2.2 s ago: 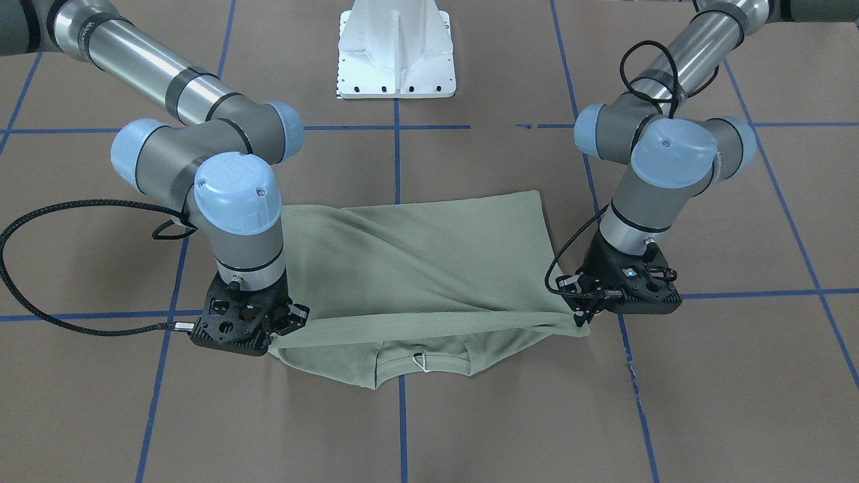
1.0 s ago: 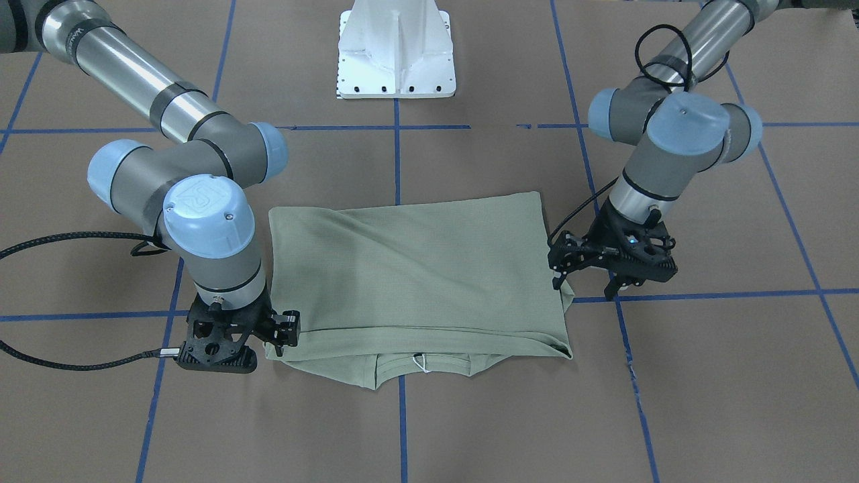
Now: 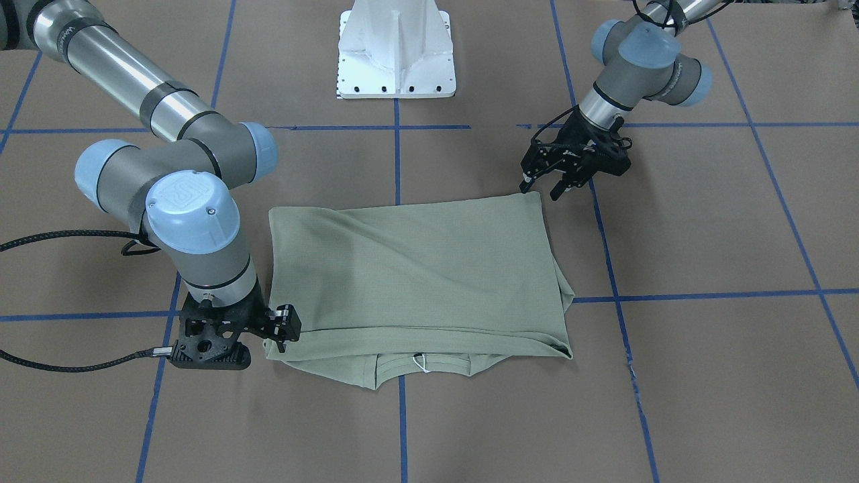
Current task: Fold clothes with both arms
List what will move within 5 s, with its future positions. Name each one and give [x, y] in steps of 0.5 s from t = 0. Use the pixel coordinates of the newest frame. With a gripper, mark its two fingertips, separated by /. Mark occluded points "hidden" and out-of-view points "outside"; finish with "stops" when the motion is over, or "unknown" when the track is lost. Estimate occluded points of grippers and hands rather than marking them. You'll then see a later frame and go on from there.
sage green shirt: [419, 284] [419, 285] [424, 291] [440, 305] [457, 320] [481, 344] [504, 367] stops
robot's left gripper: [553, 199]/[522, 191] [533, 202]/[509, 196] [523, 203]/[516, 202] [537, 213]/[535, 213] [595, 302]/[592, 301] [641, 396]/[637, 396] [670, 442]/[653, 438] [699, 413]/[641, 395] [702, 401]/[646, 383] stops
robot's right gripper: [281, 348]/[223, 346] [281, 348]/[223, 346] [282, 347]/[224, 345] [281, 347]/[223, 345] [279, 346]/[222, 343] [278, 346]/[221, 343] [292, 346]/[236, 343] [377, 342]/[324, 334] [407, 333]/[361, 327] [403, 332]/[369, 327] [397, 331]/[375, 328]

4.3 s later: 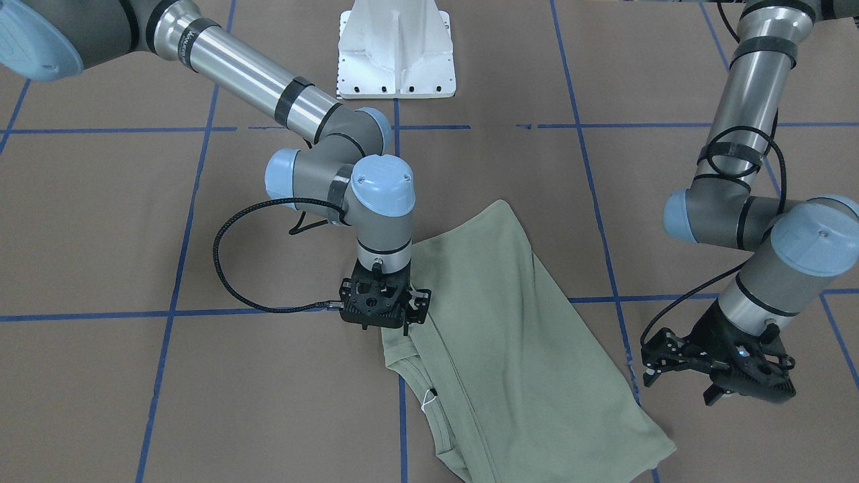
sage green shirt: [507, 370] [507, 370] [507, 370] [500, 365] [465, 339] [429, 314] [400, 292] [397, 288] [395, 285] stops
robot's right gripper: [405, 333]/[366, 327] [397, 332]/[374, 328] [398, 330]/[376, 327] [388, 328]/[386, 328] [388, 318]/[386, 317] [354, 242]/[353, 242] [317, 187]/[316, 187] [331, 177]/[310, 176] [359, 155]/[313, 159] [350, 143]/[314, 153] [344, 146]/[319, 155]

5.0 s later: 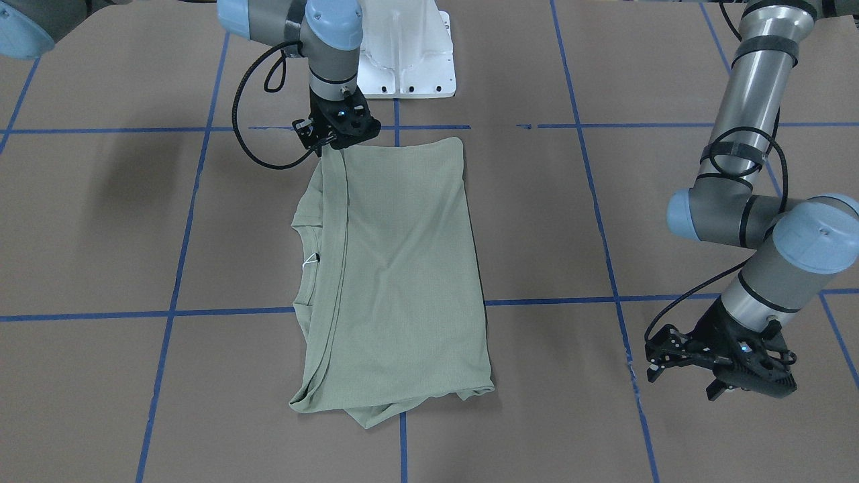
sage green shirt: [393, 282] [393, 282] [393, 282] [392, 279] [388, 274] [385, 269] stops
robot's right gripper: [344, 146]/[319, 155] [344, 144]/[324, 151] [334, 150]/[332, 151] [305, 143]/[303, 144] [307, 127]/[305, 127] [328, 136]/[297, 135] [337, 153]/[293, 157] [328, 153]/[285, 158] [315, 160]/[272, 164] [273, 170]/[228, 169] [277, 178]/[230, 177]

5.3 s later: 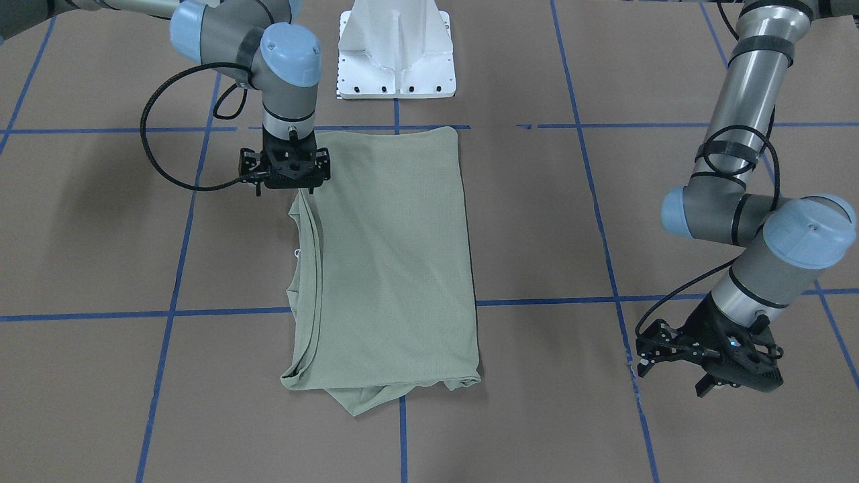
robot's left gripper: [695, 392]/[640, 373] [694, 391]/[640, 373] [691, 390]/[637, 372] [687, 389]/[634, 371] [683, 388]/[630, 369] [669, 384]/[617, 364] [667, 382]/[615, 362] [666, 382]/[614, 361] [664, 381]/[612, 361] [646, 373]/[595, 353] [566, 304]/[523, 292]
robot's right gripper: [307, 191]/[259, 193] [317, 210]/[270, 214] [273, 222]/[224, 224] [241, 235]/[187, 238] [300, 268]/[247, 272] [307, 283]/[255, 287] [306, 284]/[255, 288] [311, 284]/[260, 288] [277, 291]/[226, 297] [227, 306]/[172, 316] [254, 273]/[202, 277]

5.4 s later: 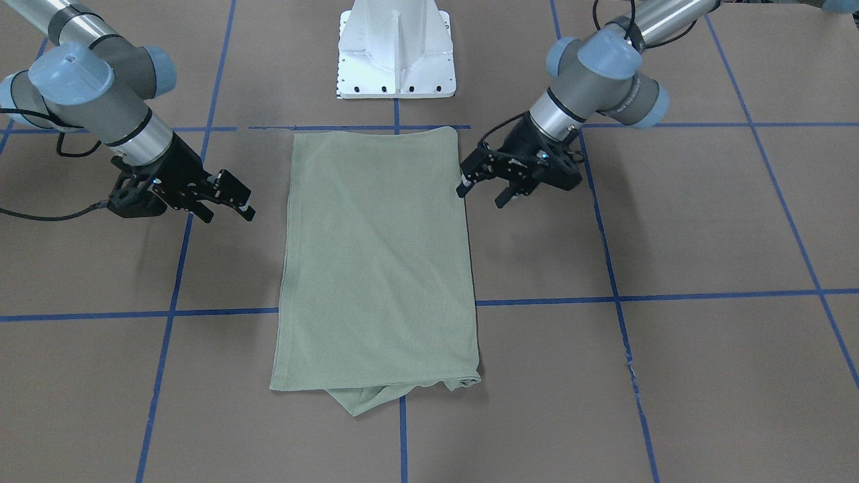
robot's left gripper: [495, 205]/[459, 195] [469, 144]/[435, 139] [461, 129]/[428, 128] [457, 136]/[429, 134] [459, 141]/[432, 140] [456, 142]/[433, 141] [453, 142]/[434, 141] [444, 142]/[440, 141] [440, 138]/[439, 138] stops
robot's right gripper: [253, 218]/[215, 220] [279, 184]/[248, 185] [285, 169]/[254, 169] [286, 167]/[254, 167] [286, 167]/[254, 167] [286, 166]/[255, 167] [286, 166]/[255, 167] [287, 166]/[256, 166] [298, 164]/[271, 155] [327, 157]/[300, 143] [340, 152]/[314, 136]

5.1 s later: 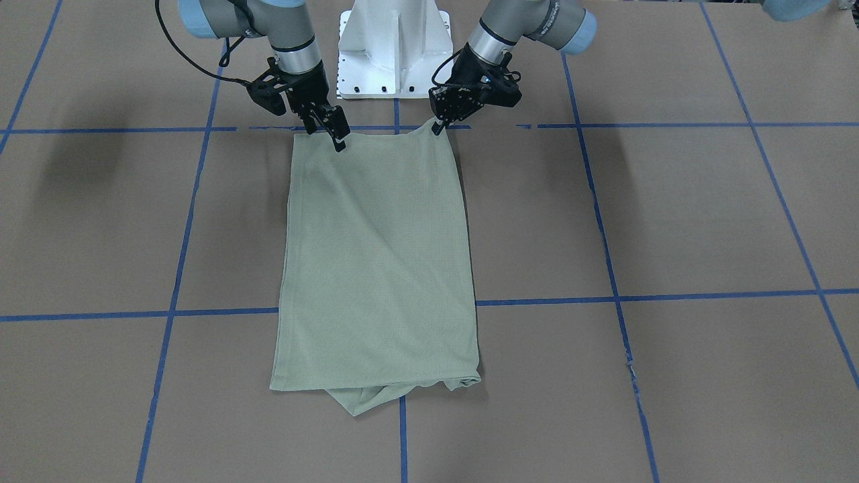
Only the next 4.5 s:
sage green shirt: [377, 266] [378, 267] [378, 267] [378, 268] [380, 255] [383, 244] [386, 234] [388, 232] [389, 239] [389, 244]
robot's left gripper: [436, 135]/[434, 135] [436, 135]/[434, 135] [436, 134]/[434, 134] [436, 134]/[434, 134] [429, 116]/[428, 116] [430, 42]/[429, 42] [453, 103]/[451, 102] [472, 194]/[471, 194] [477, 242]/[476, 242] [479, 262]/[477, 262]
robot's right gripper: [341, 151]/[314, 135] [340, 153]/[315, 138] [348, 155]/[324, 141] [348, 154]/[339, 148] [346, 139]/[344, 138] [337, 77]/[335, 76] [344, 110]/[341, 109] [359, 197]/[356, 196] [360, 255]/[357, 254] [356, 269]/[352, 268]

